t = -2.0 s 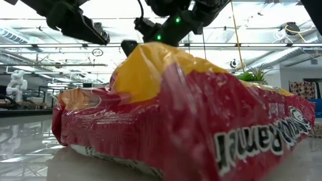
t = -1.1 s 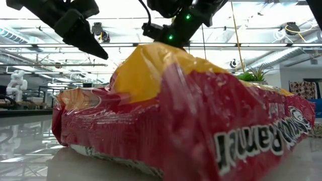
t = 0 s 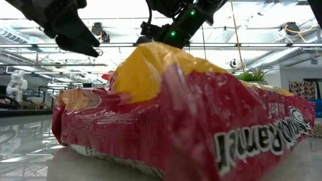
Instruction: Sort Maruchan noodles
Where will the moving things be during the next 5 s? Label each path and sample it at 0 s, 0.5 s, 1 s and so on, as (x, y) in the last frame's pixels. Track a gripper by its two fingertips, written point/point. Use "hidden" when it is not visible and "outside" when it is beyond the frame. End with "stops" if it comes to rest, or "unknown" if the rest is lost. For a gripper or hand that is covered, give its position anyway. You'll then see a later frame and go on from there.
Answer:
red and yellow noodle packet: (135, 89) (132, 89) (131, 89) (130, 90) (129, 90) (128, 90) (128, 90) (127, 90) (126, 90) (127, 90) (128, 87)
robot's left gripper: (99, 55)/(100, 45) (109, 50)/(113, 43) (108, 61)/(116, 62) (108, 61)/(115, 63) (107, 70)/(115, 77) (102, 80)/(110, 88) (96, 89)/(105, 97) (100, 90)/(107, 98) (103, 92)/(105, 96) (107, 91)/(109, 93) (112, 88)/(113, 89)
robot's right gripper: (145, 79)/(145, 79) (144, 79)/(144, 79) (144, 79)/(144, 79) (144, 79)/(144, 79) (142, 79)/(142, 79) (141, 78)/(141, 78) (140, 77)/(140, 77) (138, 76)/(138, 76) (138, 76)/(138, 76) (139, 70)/(140, 70) (172, 42)/(176, 44)

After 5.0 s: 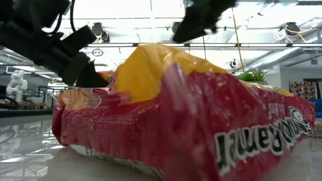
red and yellow noodle packet: (128, 87) (133, 81) (145, 59) (155, 49) (158, 51) hidden hidden hidden hidden hidden hidden
robot's left gripper: (112, 88)/(113, 89) (116, 81)/(117, 81) (134, 56)/(135, 56) (154, 37)/(154, 37) (152, 43)/(152, 43) (153, 70)/(153, 70) (155, 72)/(155, 70) (157, 68)/(158, 67) (156, 68)/(157, 67) (159, 60)/(160, 59) (165, 54)/(166, 52)
robot's right gripper: (172, 42)/(176, 44) (207, 18)/(209, 25) (209, 18)/(210, 24) (212, 27)/(213, 32) (210, 22)/(211, 27) (212, 20)/(212, 26) (212, 23)/(213, 28) stops

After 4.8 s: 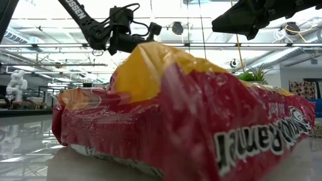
robot's left gripper: (165, 54)/(165, 53) (170, 53)/(171, 52) (174, 40)/(174, 38) (144, 56)/(145, 55) (134, 68)/(134, 68) (123, 71)/(123, 70) (123, 71)/(124, 71) (124, 71)/(124, 70) (124, 71)/(124, 70) (128, 66)/(128, 65) (128, 65)/(128, 64)
robot's right gripper: (212, 23)/(213, 28) (212, 24)/(213, 28) (220, 48)/(222, 51) (195, 53)/(196, 52) (186, 80)/(184, 77) (185, 83)/(183, 79) (187, 90)/(185, 86) (188, 91)/(185, 83) (184, 82)/(184, 81) (171, 58)/(171, 58) (174, 76)/(174, 76)

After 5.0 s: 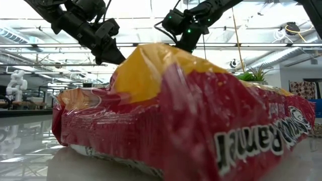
robot's left gripper: (128, 65)/(129, 64) (128, 64)/(129, 64) (128, 64)/(129, 64) (128, 64)/(129, 64) (121, 73)/(121, 73) (109, 82)/(110, 82) (109, 82)/(110, 82) (110, 80)/(111, 80) (117, 73)/(118, 73) (114, 77)/(115, 76) (114, 77)/(115, 77)
robot's right gripper: (173, 77)/(173, 77) (177, 72)/(177, 72) (169, 78)/(169, 78) (159, 77)/(154, 72) (157, 78)/(156, 74) (172, 86)/(172, 83) (192, 93)/(192, 89) (200, 105)/(200, 102) (188, 96)/(189, 96) (182, 104)/(182, 104) (169, 109)/(169, 109)

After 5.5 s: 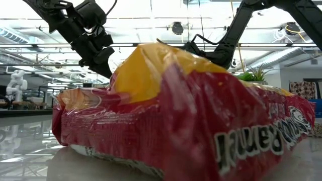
robot's left gripper: (113, 78)/(113, 78) (113, 78)/(114, 78) (121, 72)/(121, 72) (126, 65)/(127, 65) (132, 55)/(133, 55) (134, 52)/(135, 51) (134, 52)/(135, 51) (132, 55)/(133, 55) (129, 61)/(129, 61) (132, 59)/(132, 58) (136, 58)/(140, 53)
robot's right gripper: (166, 106)/(166, 106) (163, 99)/(163, 99) (168, 82)/(168, 82) (169, 84)/(169, 84) (175, 94)/(175, 94) (174, 104)/(175, 104) (166, 118)/(167, 117) (167, 109)/(167, 109) (167, 63)/(167, 63) (170, 43)/(170, 43) (176, 30)/(176, 30)

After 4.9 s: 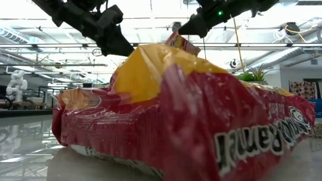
red and yellow noodle packet: (180, 51) (182, 46) (180, 48) (177, 45) (176, 43) (177, 43) (178, 44) hidden hidden hidden hidden
robot's left gripper: (135, 56)/(136, 53) (147, 55)/(154, 51) (149, 57)/(155, 52) (158, 52)/(161, 44) (156, 56)/(159, 51) (156, 57)/(157, 54) (156, 57)/(157, 55) (153, 62)/(155, 59) (145, 76)/(147, 74) stops
robot's right gripper: (175, 33)/(175, 33) (177, 28)/(177, 28) (177, 30)/(177, 30) (174, 24)/(174, 24) (174, 23)/(174, 23) (174, 24)/(174, 24) (183, 29)/(184, 28) (184, 31)/(188, 27) (172, 36)/(175, 38) (174, 82)/(176, 84) (173, 105)/(174, 103)

